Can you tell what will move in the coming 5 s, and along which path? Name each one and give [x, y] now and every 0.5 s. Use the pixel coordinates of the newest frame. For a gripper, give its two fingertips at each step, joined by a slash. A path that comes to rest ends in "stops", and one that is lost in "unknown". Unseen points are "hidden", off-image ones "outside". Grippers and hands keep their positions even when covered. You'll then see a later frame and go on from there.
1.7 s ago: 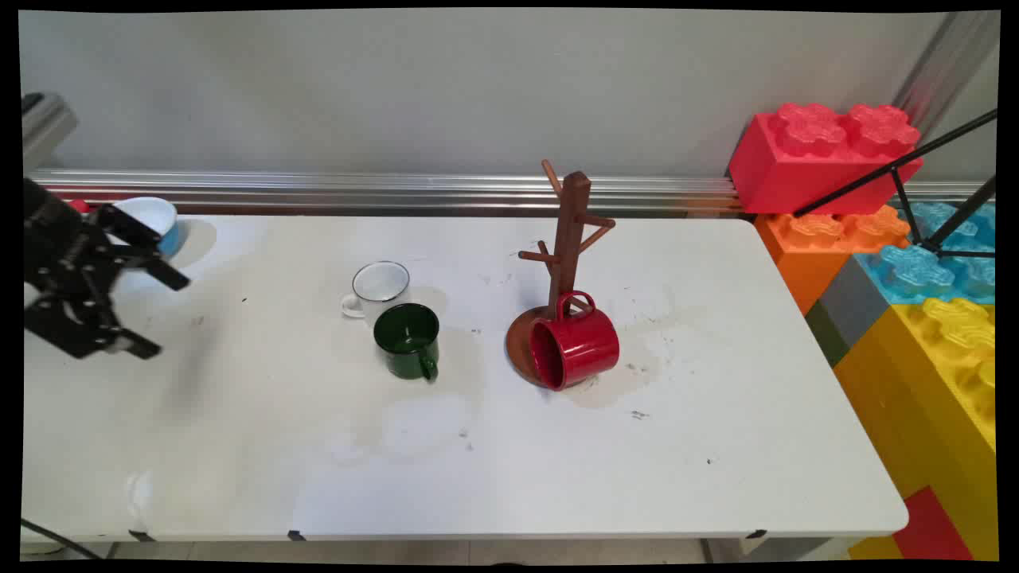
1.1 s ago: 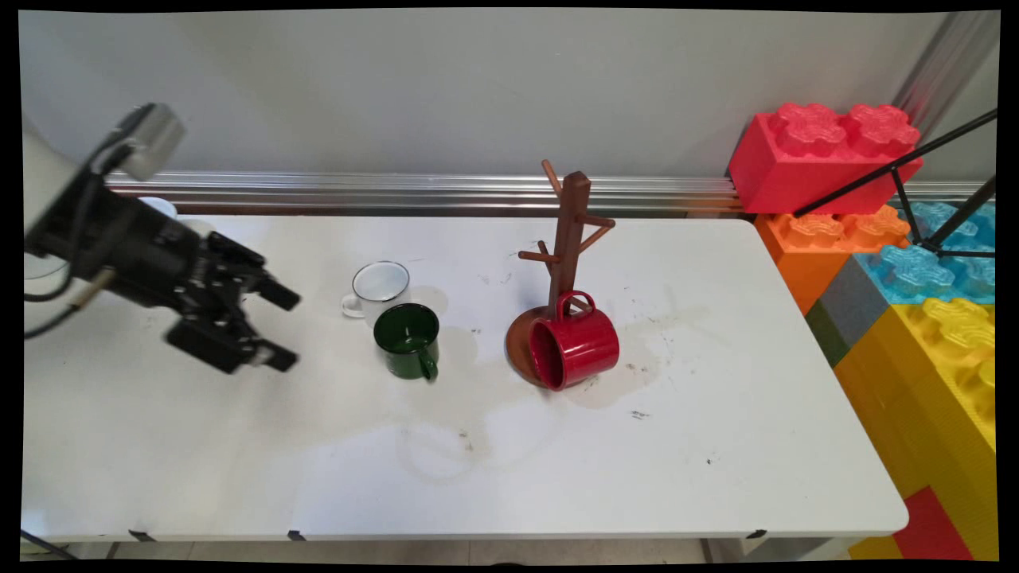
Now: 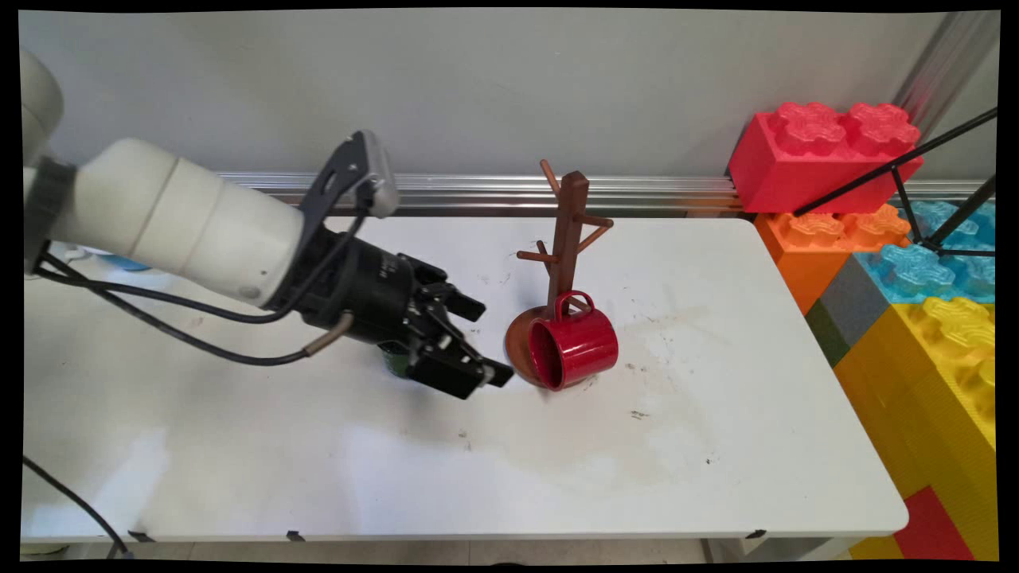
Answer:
robot gripper: [509, 377]/[482, 310] [528, 378]/[500, 319] [546, 378]/[518, 327] [563, 379]/[534, 334] [574, 378]/[542, 334] [586, 376]/[551, 334] [597, 376]/[560, 334] [608, 374]/[571, 332] [607, 363]/[580, 337] [600, 357]/[583, 343] [591, 355]/[584, 347]

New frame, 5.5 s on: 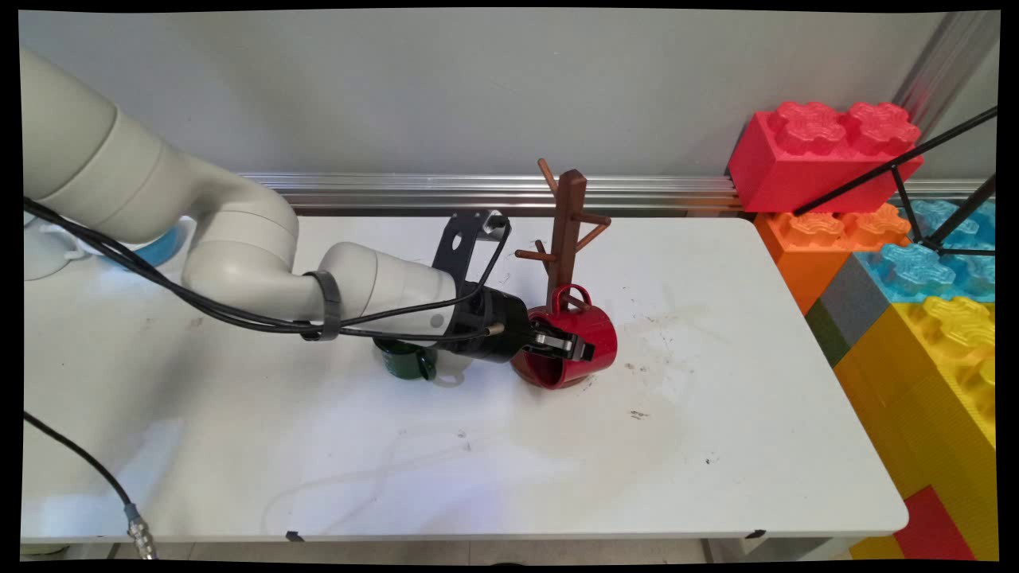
red mug: [572, 341] [586, 345] [603, 351] [594, 358] [568, 371] [531, 368] [483, 341] [438, 337] [418, 354] [412, 373] [409, 389]
robot gripper: [594, 352]/[588, 345] [606, 358]/[600, 351] [621, 365]/[614, 357] [611, 376]/[605, 367] [586, 394]/[580, 384] [550, 394]/[546, 384] [507, 366]/[503, 357] [464, 361]/[461, 353] [449, 378]/[445, 371] [445, 397]/[440, 391] [442, 414]/[436, 407]

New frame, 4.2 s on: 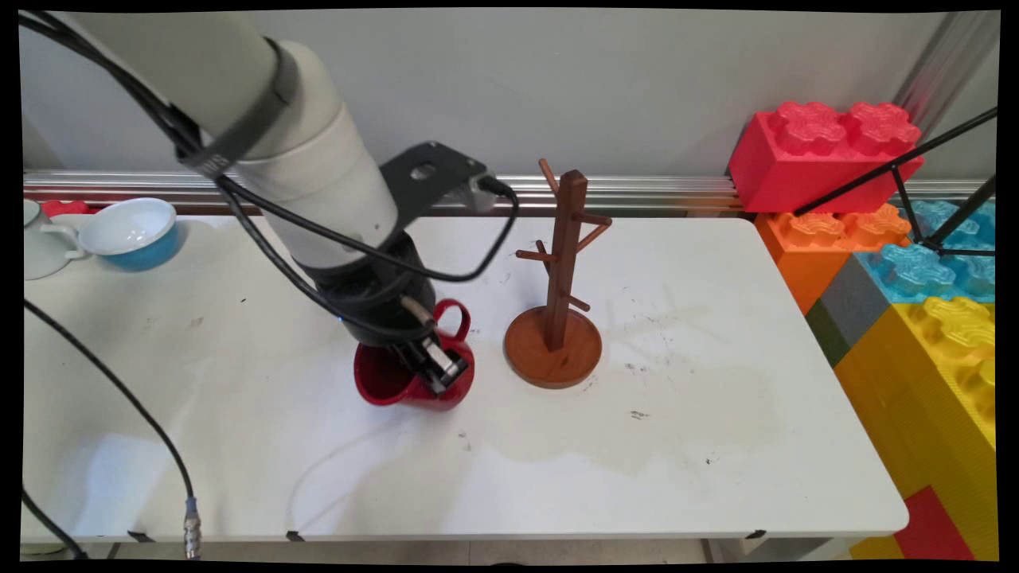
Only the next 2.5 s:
red mug: [414, 363] [411, 379] [407, 395] [405, 411] [416, 421] [424, 422]
robot gripper: [447, 387]/[443, 380] [444, 404]/[438, 397] [441, 420]/[434, 414] [439, 437]/[431, 431] [446, 446]/[436, 439] [462, 450]/[428, 429]

